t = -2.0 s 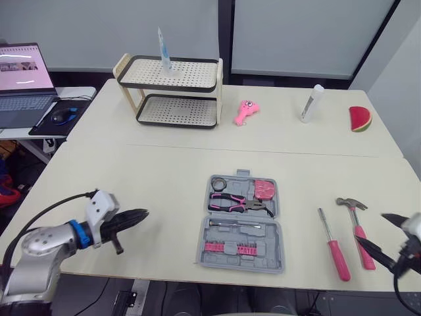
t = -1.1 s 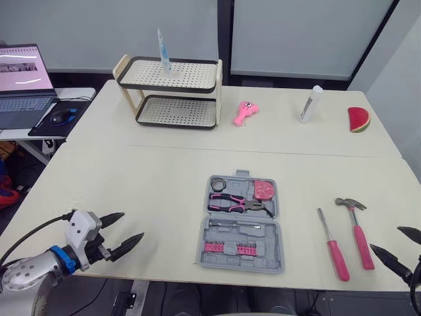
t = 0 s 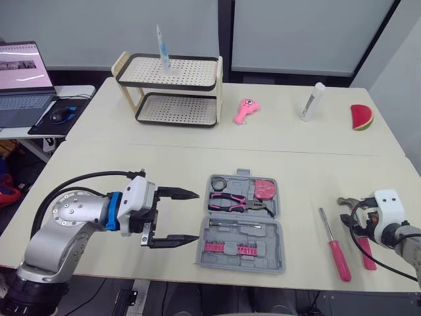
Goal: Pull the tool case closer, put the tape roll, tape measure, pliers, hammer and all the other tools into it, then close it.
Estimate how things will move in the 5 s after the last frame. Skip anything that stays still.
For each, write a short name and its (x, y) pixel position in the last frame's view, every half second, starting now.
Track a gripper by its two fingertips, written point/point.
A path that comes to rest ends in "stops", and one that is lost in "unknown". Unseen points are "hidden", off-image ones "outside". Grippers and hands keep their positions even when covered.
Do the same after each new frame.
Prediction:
pink-handled hammer: (359, 232) (359, 232) (363, 224) (327, 232) (304, 237) (303, 238) (303, 238) (303, 238) (303, 238) (302, 237) (299, 236)
left gripper: (199, 196)/(199, 237) (202, 198)/(201, 240) (207, 191)/(206, 232) (206, 193)/(205, 234) (207, 194)/(205, 236) (209, 195)/(207, 236) (209, 193)/(208, 234) (209, 198)/(207, 240) (210, 201)/(209, 243) stops
right gripper: (340, 215)/(366, 208) (351, 217)/(357, 215) (353, 211)/(360, 209) (318, 216)/(325, 215) (297, 220)/(304, 219) (298, 222)/(305, 221) (287, 204)/(312, 199) (312, 228)/(297, 198) (307, 223)/(295, 207) (303, 219)/(294, 215) (304, 219)/(297, 218)

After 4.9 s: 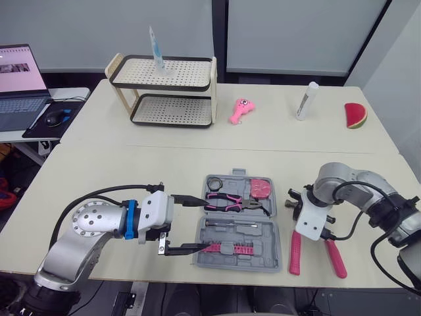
pink-handled hammer: (297, 236) (304, 240) (331, 211) (317, 228) (303, 215) (295, 207) (295, 209) (295, 210) (297, 209) (292, 212) (277, 222)
left gripper: (210, 203)/(210, 245) (209, 199)/(212, 241) (212, 196)/(215, 236) (213, 195)/(215, 236) (215, 194)/(216, 235) (216, 193)/(216, 234) (216, 191)/(216, 232) (216, 190)/(216, 231) (216, 190)/(216, 230) (203, 197)/(202, 238) (174, 216)/(170, 256)
right gripper: (302, 219)/(295, 217) (310, 223)/(303, 221) (341, 203)/(336, 199) (326, 240)/(329, 236) (302, 230)/(309, 228) (295, 221)/(301, 219) (288, 216)/(305, 214) (288, 215)/(305, 214) (295, 219)/(303, 217) (294, 220)/(300, 218) (287, 226)/(290, 221)

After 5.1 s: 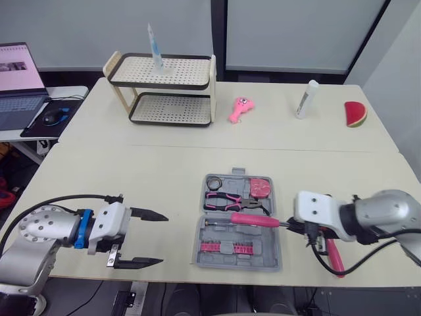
pink-handled hammer: (274, 224) (242, 238) (239, 237) stops
left gripper: (168, 220)/(164, 260) (172, 223)/(165, 263) (176, 220)/(170, 260) (177, 219)/(172, 259) (178, 219)/(173, 259) (175, 216)/(173, 255) (168, 208)/(172, 245) (126, 208)/(143, 230) (105, 233)/(128, 248) (121, 222)/(140, 244) (176, 208)/(180, 248)
right gripper: (286, 227)/(288, 222) (253, 240)/(254, 235) (251, 239)/(253, 234) (246, 237)/(244, 232) (239, 235)/(239, 231) (237, 229)/(237, 226) (244, 215)/(244, 211) (341, 219)/(341, 214) (366, 264)/(380, 253) (353, 261)/(376, 242) (320, 242)/(347, 232)

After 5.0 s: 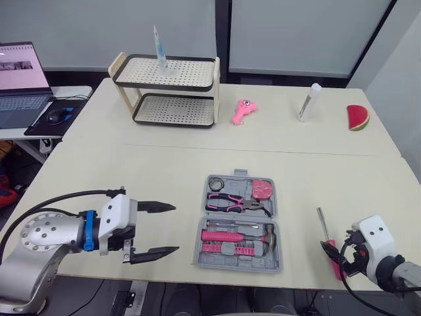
pink-handled screwdriver: (330, 244) (333, 246) (321, 236) (310, 226) (303, 220) (303, 220) (303, 220) (306, 217) (337, 240) (320, 233) (315, 228)
left gripper: (176, 208)/(180, 248) (187, 213)/(188, 253) (187, 214)/(187, 255) (186, 216)/(187, 257) (186, 217)/(187, 258) (189, 217)/(190, 258) (193, 216)/(196, 257) (197, 214)/(201, 254) (203, 211)/(206, 252) (209, 211)/(210, 251) (211, 209)/(211, 251)
right gripper: (320, 242)/(347, 232) (328, 244)/(337, 242) (316, 230)/(329, 229) (304, 215)/(322, 216) (301, 211)/(311, 209) (309, 221)/(297, 213) (309, 223)/(295, 217) (309, 222)/(299, 219) (328, 243)/(328, 234) (314, 229)/(322, 224) (303, 219)/(318, 213)

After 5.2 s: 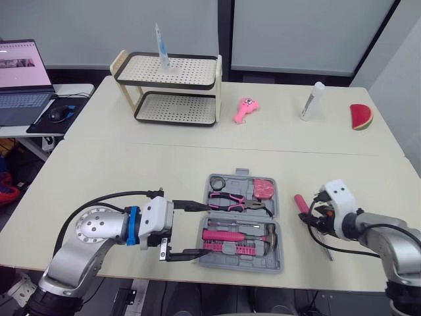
pink-handled screwdriver: (313, 226) (310, 224) (310, 224) (297, 221) (280, 226) (259, 243) (237, 261) stops
left gripper: (212, 209)/(212, 250) (207, 205)/(209, 246) (207, 207)/(207, 249) (188, 214)/(189, 255) (176, 222)/(175, 262) (173, 230)/(168, 273) (170, 238)/(161, 284) (171, 237)/(164, 280) (172, 235)/(167, 277) (170, 217)/(174, 252) (181, 211)/(185, 224)
right gripper: (299, 215)/(316, 208) (297, 219)/(320, 209) (301, 221)/(313, 219) (289, 222)/(297, 215) (275, 230)/(279, 220) (255, 247)/(258, 238) (236, 264)/(237, 256) (234, 262)/(234, 256) (231, 259)/(231, 255) (247, 244)/(247, 240) (277, 224)/(278, 221)

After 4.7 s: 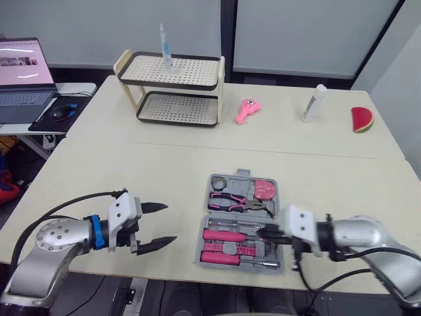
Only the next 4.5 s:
pink-handled hammer: (238, 237) (238, 237) (238, 237) (239, 240) (240, 246) (241, 248) stops
pink-handled screwdriver: (237, 261) (237, 261) (237, 261) (238, 264) (238, 269) (238, 272) stops
grey plastic tool case: (240, 223) (240, 223) (240, 223) (240, 226) (241, 231) (241, 233) stops
left gripper: (168, 207)/(177, 237) (189, 214)/(190, 216) (200, 213)/(200, 215) (205, 215)/(206, 217) (208, 220)/(208, 222) (203, 219)/(203, 222) (197, 218)/(197, 220) (211, 240)/(211, 243) (227, 259)/(227, 262) (232, 262)/(232, 265)
right gripper: (257, 234)/(258, 230) (290, 217)/(291, 214) (280, 219)/(280, 216) (275, 222)/(276, 220) (274, 226)/(275, 224) (279, 228)/(280, 226) (286, 229)/(287, 227) (292, 227)/(293, 224) (293, 223)/(294, 220) (283, 212)/(287, 209)

